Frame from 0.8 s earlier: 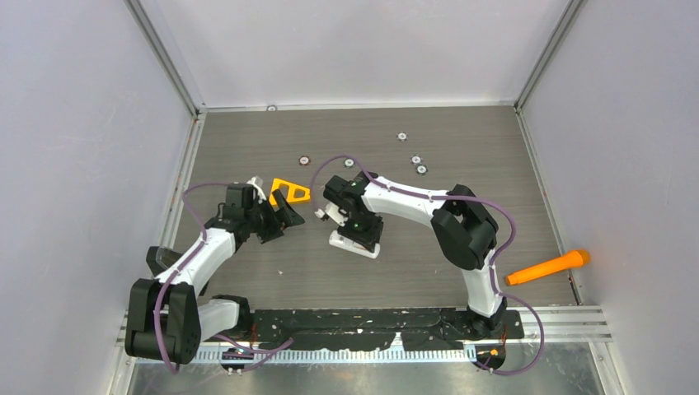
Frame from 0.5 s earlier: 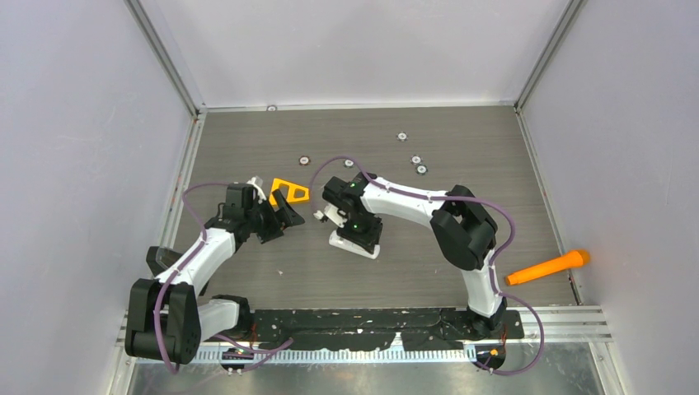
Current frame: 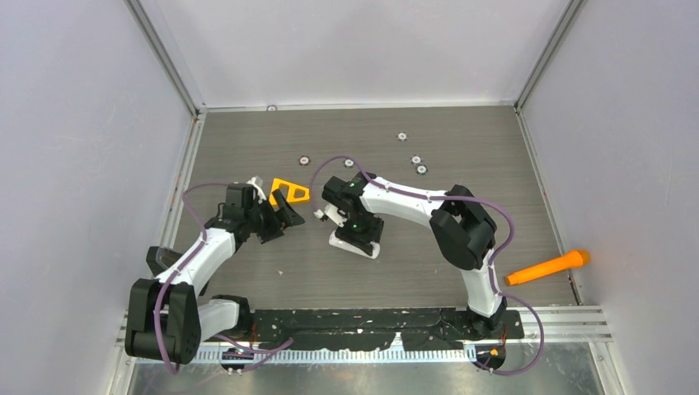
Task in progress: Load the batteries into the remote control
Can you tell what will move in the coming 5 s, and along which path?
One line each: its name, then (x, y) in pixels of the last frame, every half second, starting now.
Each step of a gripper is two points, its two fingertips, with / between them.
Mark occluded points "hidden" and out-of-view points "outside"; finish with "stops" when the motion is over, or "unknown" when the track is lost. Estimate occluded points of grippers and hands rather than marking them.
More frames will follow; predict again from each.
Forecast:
white remote control: (354, 244) (354, 244) (354, 244) (354, 244) (354, 244) (354, 244) (354, 244) (359, 237) (395, 210) stops
robot's left gripper: (283, 232)/(302, 220) (284, 232)/(302, 220) (287, 238)/(305, 226) (287, 238)/(305, 225) (286, 238)/(304, 225) (274, 226)/(295, 214) (262, 222)/(285, 211) (258, 220)/(282, 209) (253, 215)/(280, 203) (251, 221)/(281, 211) (236, 231)/(267, 221)
robot's right gripper: (370, 254)/(376, 242) (365, 254)/(375, 237) (374, 250)/(375, 249) (361, 241)/(362, 240) (359, 241)/(361, 240) (349, 245)/(364, 233) (351, 254)/(365, 235) (357, 243)/(368, 232) (389, 211)/(404, 207) (389, 211)/(411, 207) (397, 195)/(428, 192)

